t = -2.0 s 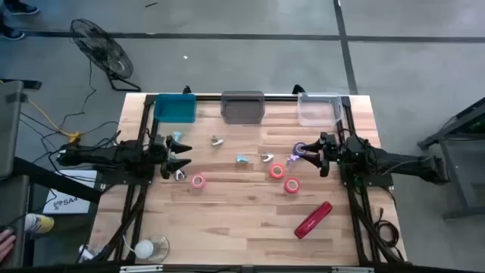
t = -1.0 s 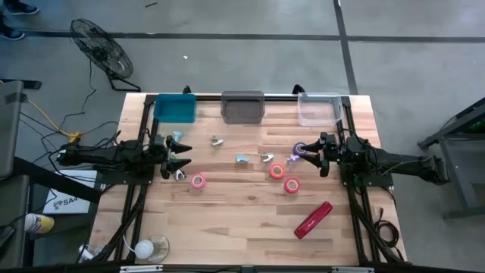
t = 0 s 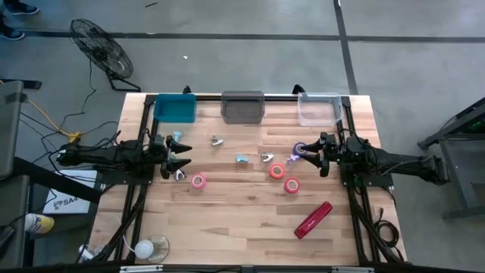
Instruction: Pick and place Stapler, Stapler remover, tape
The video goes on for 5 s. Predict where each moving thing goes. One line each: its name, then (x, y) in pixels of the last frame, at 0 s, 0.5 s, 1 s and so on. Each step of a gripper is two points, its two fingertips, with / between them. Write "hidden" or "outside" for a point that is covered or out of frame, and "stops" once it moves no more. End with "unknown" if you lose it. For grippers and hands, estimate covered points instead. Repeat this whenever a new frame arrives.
robot's right gripper: (300, 156)/(300, 149) (300, 156)/(300, 149) (300, 156)/(300, 149) (300, 156)/(300, 149) (300, 155)/(300, 149) (301, 158)/(300, 151) (302, 155)/(301, 149) (307, 142)/(311, 136) (308, 139)/(313, 134) (302, 133)/(307, 129) (298, 140)/(306, 140)

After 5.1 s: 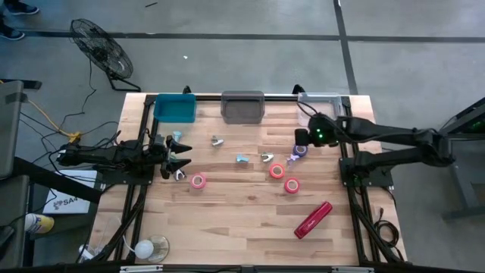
purple tape roll: (300, 149) (300, 149) (300, 149) (300, 149) (300, 149) (300, 150) (299, 150) (299, 149) hidden (271, 126) (267, 122)
robot's left gripper: (192, 150)/(191, 161) (192, 150)/(191, 161) (192, 150)/(191, 161) (192, 150)/(191, 161) (192, 150)/(191, 161) (192, 150)/(191, 161) (192, 150)/(191, 161) (192, 150)/(191, 161) (192, 150)/(191, 159) (189, 140)/(190, 144) (189, 137)/(187, 141)
robot's right gripper: (298, 140)/(305, 141) (301, 143)/(309, 144) (303, 148)/(311, 149) (302, 151)/(311, 151) (302, 149)/(310, 149) (303, 149)/(309, 149) (305, 149)/(307, 149) (303, 145)/(304, 145) (287, 129)/(288, 129) (272, 122)/(273, 122) (270, 120)/(271, 119)

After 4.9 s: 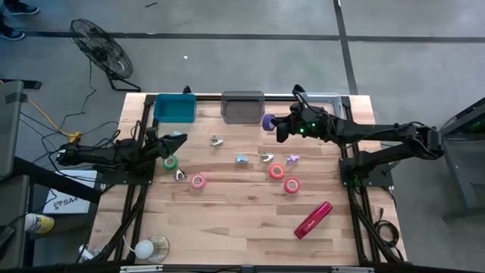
purple tape roll: (269, 122) (258, 123) (247, 124) (240, 126) (238, 127) (236, 129) (231, 128) (225, 126) (211, 120) (191, 105) (176, 103)
robot's left gripper: (188, 136)/(187, 139) (188, 135)/(186, 139) (195, 138)/(195, 145) (207, 134)/(205, 145) (226, 128)/(225, 141) (244, 131)/(244, 145) (245, 139)/(245, 141) (244, 139)/(244, 140) (220, 120)/(221, 121) (194, 107)/(195, 108) (180, 104)/(181, 104)
robot's right gripper: (270, 120)/(271, 119) (267, 117)/(268, 116) (256, 118)/(257, 117) (237, 118)/(237, 117) (235, 119)/(236, 118) (235, 125)/(235, 124) (236, 127)/(236, 126) (240, 125)/(241, 120) (255, 117)/(258, 110) (258, 114)/(263, 107) (259, 110)/(265, 104)

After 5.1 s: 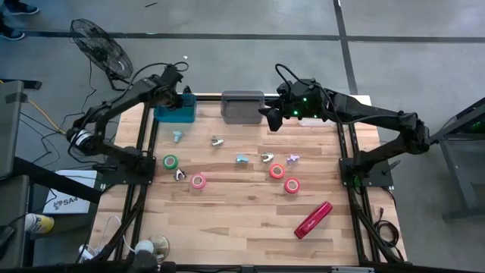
robot's left gripper: (178, 105)/(180, 105) (174, 109)/(176, 109) (174, 109)/(176, 109) (175, 109)/(177, 109) (171, 110)/(180, 109) (173, 106)/(181, 106) (179, 118)/(186, 119) (177, 138)/(186, 139) (173, 156)/(182, 157) (172, 162)/(181, 163) (173, 163)/(182, 164)

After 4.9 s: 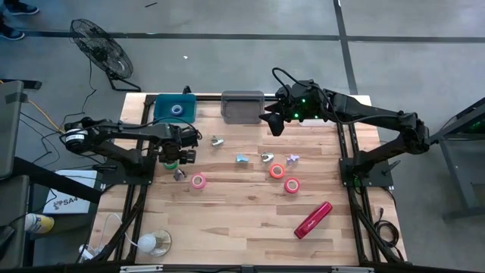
green tape roll: (171, 162) (171, 162) (171, 162) hidden hidden hidden hidden hidden (167, 110) (168, 111) (168, 114)
robot's left gripper: (172, 163)/(180, 164) (175, 163)/(180, 163) (178, 164)/(179, 164) (191, 146)/(192, 146) (188, 127)/(190, 127) (180, 106)/(182, 106) (174, 105)/(175, 105) (171, 107)/(173, 107) stops

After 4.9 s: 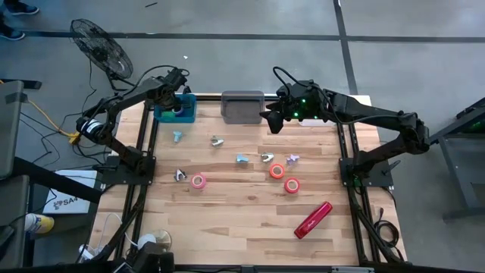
robot's left gripper: (171, 109)/(175, 109) (174, 109)/(178, 109) (176, 120)/(180, 120) (175, 126)/(182, 127) (172, 139)/(182, 140) (174, 138)/(180, 138) (176, 140)/(178, 140) (187, 137)/(189, 138) (210, 117)/(211, 118) (220, 111)/(221, 111) (228, 109)/(230, 109)

